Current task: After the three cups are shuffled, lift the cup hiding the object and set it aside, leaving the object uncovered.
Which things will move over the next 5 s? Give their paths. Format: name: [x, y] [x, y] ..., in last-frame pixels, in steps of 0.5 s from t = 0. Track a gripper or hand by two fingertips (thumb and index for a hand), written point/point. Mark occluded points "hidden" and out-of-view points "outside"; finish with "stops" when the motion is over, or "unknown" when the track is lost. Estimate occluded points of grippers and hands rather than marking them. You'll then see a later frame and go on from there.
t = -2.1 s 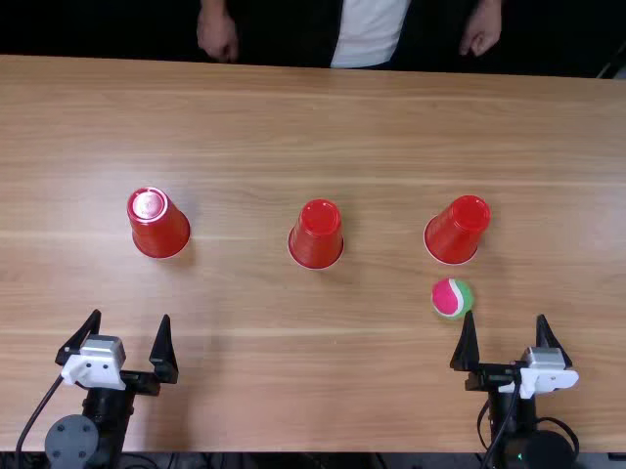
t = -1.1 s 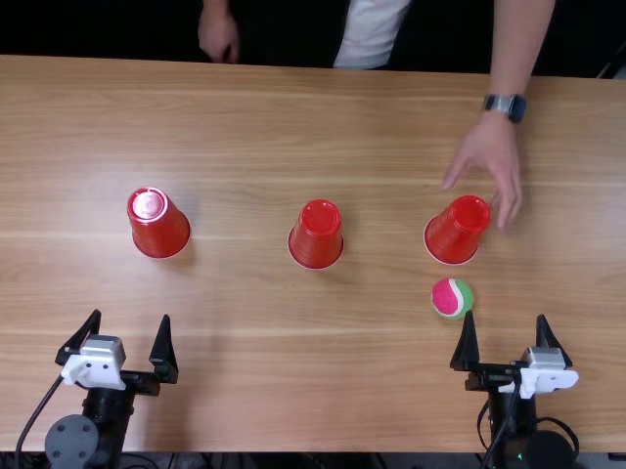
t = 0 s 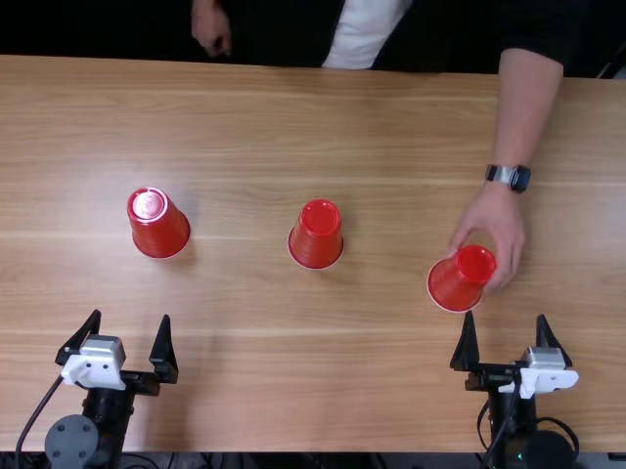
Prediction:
red plastic cup: [461, 278] [414, 262] [368, 246] [324, 232] [315, 248] [315, 248] [298, 233] [260, 230] [215, 232] [173, 234] [173, 234]
red plastic cup: [316, 234] [359, 244] [401, 254] [442, 261] [455, 233] stops
red plastic cup: [158, 223] [158, 223] [158, 223] [158, 223] [158, 223] [158, 223] [188, 262] [231, 264] [277, 250] [321, 237] [321, 237]
hand on the left: [228, 53]/[213, 55] [290, 114]/[292, 122] [352, 175]/[371, 189] [410, 230]/[446, 249] [413, 196]/[457, 210] [175, 151]/[169, 187] [193, 205]/[192, 240] [226, 217]/[235, 248] [259, 212]/[277, 237] [286, 198]/[311, 217] [231, 69]/[228, 80]
hand on the right: [449, 255]/[488, 290] [405, 227]/[431, 264] [361, 200]/[374, 238] [319, 174]/[321, 214] [311, 181]/[319, 214] [337, 175]/[336, 204] [310, 174]/[304, 209] [268, 171]/[257, 208] [224, 166]/[206, 203] [196, 155]/[174, 190] [401, 53]/[404, 64]

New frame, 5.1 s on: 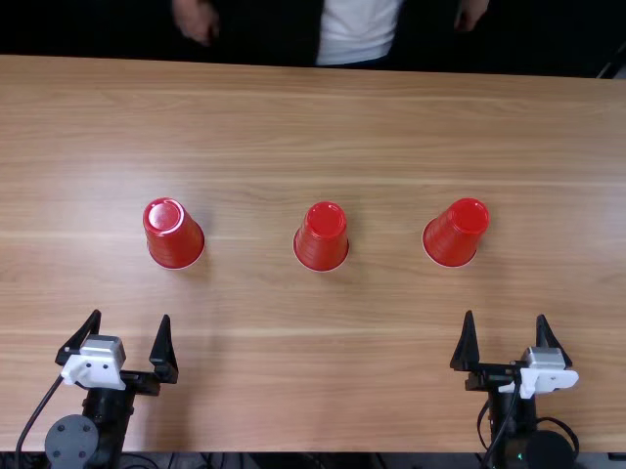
hand on the left: [216, 34]/[206, 43] [291, 2]/[277, 8] [300, 9]/[287, 19] [303, 18]/[292, 32] [307, 24]/[297, 40] [309, 18]/[300, 33] [312, 12]/[303, 26] stops
hand on the right: [456, 26]/[465, 30] [513, 57]/[520, 62] [516, 60]/[520, 66] [515, 61]/[515, 67] [514, 61]/[512, 68] [513, 58]/[511, 65] stops
robot's left gripper: [102, 310]/[167, 316] [102, 310]/[167, 316] [81, 303]/[154, 309] [69, 300]/[146, 302] [61, 296]/[141, 293] [57, 307]/[140, 301] [62, 309]/[143, 303] [86, 273]/[162, 270] [104, 222]/[176, 226] [112, 214]/[179, 220] [124, 219]/[188, 225]
robot's right gripper: [470, 310]/[539, 313] [470, 310]/[539, 313] [498, 309]/[577, 312] [501, 286]/[582, 286] [500, 279]/[581, 276] [496, 289]/[574, 285] [494, 296]/[572, 295] [492, 287]/[568, 288] stops

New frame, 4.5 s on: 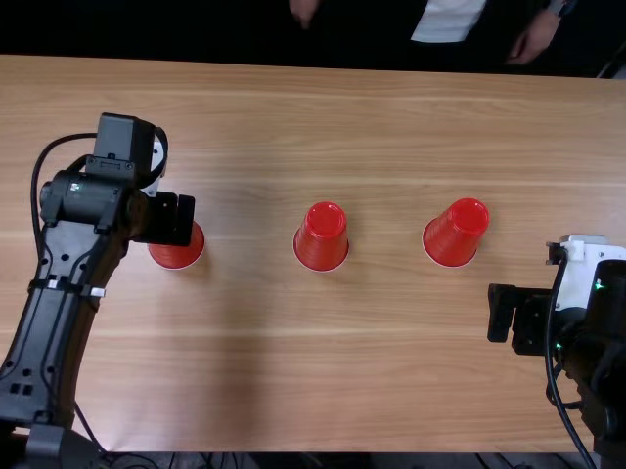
red plastic cup: [173, 234] [173, 234] [173, 234] [173, 234] [173, 234] [169, 223] [140, 210] [88, 232] [63, 281] [74, 311] [75, 313]
robot's left gripper: [112, 215]/[179, 221] [124, 219]/[188, 224] [129, 217]/[192, 217] [134, 217]/[194, 214] [145, 217]/[183, 215] [142, 213]/[181, 211] [110, 195]/[155, 190] [39, 225]/[86, 211] [21, 283]/[65, 264] [35, 308]/[81, 289] [29, 309]/[88, 284]

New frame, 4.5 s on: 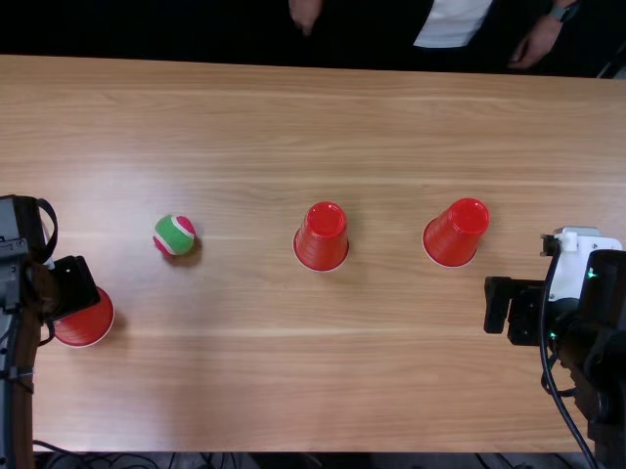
hand on the left: [316, 20]/[307, 35] [316, 21]/[307, 36] [317, 21]/[308, 36] [317, 22]/[308, 36] [315, 24]/[307, 39] [314, 26]/[304, 42] [313, 27]/[303, 42] [318, 26]/[309, 40] [328, 24]/[318, 38] [337, 23]/[327, 37] [357, 21]/[348, 32]
hand on the right: [513, 60]/[509, 66] [513, 60]/[509, 66] [513, 60]/[509, 66] [512, 60]/[509, 67] [512, 65]/[511, 71] [513, 63]/[512, 69] [513, 60]/[510, 67] [517, 60]/[513, 67] [525, 61]/[521, 68] [533, 62]/[529, 69] [555, 70]/[557, 75]
robot's left gripper: [34, 307]/[82, 287] [29, 309]/[89, 284] [5, 296]/[75, 266] [40, 311]/[119, 293] [41, 347]/[119, 329] [50, 354]/[124, 338] [60, 344]/[130, 331] [61, 323]/[134, 317] [73, 312]/[143, 308] [84, 312]/[153, 311] [84, 312]/[152, 311]
robot's right gripper: [488, 279]/[563, 280] [488, 281]/[563, 282] [488, 282]/[563, 283] [491, 288]/[568, 288] [495, 306]/[573, 307] [485, 339]/[561, 340] [484, 340]/[559, 341] [490, 324]/[567, 326] [495, 307]/[568, 316] [483, 308]/[553, 316] [477, 310]/[544, 318]

